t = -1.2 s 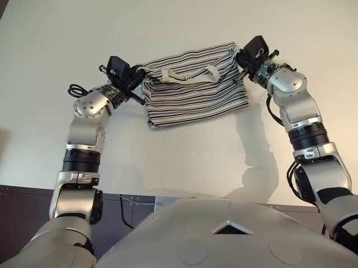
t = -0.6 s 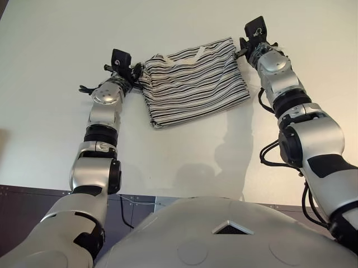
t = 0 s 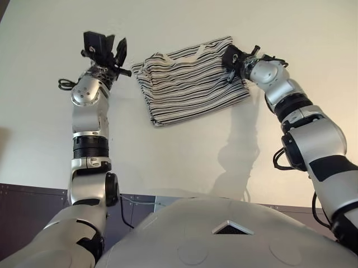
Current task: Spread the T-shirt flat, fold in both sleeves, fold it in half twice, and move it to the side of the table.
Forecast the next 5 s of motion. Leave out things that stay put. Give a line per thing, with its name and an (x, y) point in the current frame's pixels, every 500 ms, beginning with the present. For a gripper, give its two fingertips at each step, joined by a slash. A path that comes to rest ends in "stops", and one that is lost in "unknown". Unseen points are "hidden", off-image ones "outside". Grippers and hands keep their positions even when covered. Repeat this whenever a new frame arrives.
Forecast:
striped T-shirt: (192, 82) (198, 83) (203, 84) (209, 101) (216, 127) (206, 130) (200, 130) (204, 125) (208, 121) stops
left gripper: (114, 35)/(125, 37) (101, 39)/(113, 41) (88, 43)/(101, 45) (86, 69)/(99, 70) (91, 110)/(102, 107) (100, 117)/(111, 116) (104, 91)/(115, 92) (102, 85)/(114, 86) (118, 110)/(127, 106) (165, 157)/(165, 139) (173, 159)/(176, 146)
right gripper: (224, 65)/(226, 60) (234, 68)/(236, 64) (244, 71)/(245, 67) (246, 93)/(245, 87) (242, 127)/(240, 118) (247, 144)/(247, 136) (227, 115)/(230, 107) (235, 92)/(239, 87) (244, 110)/(249, 113) (242, 150)/(246, 166) (230, 150)/(235, 162)

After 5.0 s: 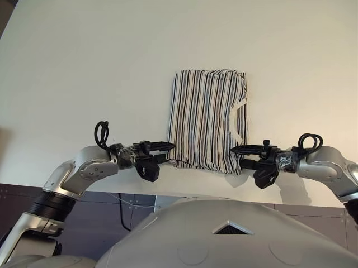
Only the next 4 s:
striped T-shirt: (208, 121) (206, 127) (207, 132) (207, 102) (205, 100) (232, 66) (260, 65) (289, 64) (306, 64)
left gripper: (173, 159)/(176, 146) (171, 161)/(173, 157) (170, 158)/(173, 153) (165, 75)/(168, 82) (150, 56)/(158, 60) (70, 32)/(85, 26) outside outside outside
right gripper: (230, 150)/(235, 162) (233, 165)/(236, 168) (243, 156)/(248, 158) (241, 79)/(244, 72) (214, 54)/(222, 42) (227, 63)/(233, 58) outside outside outside

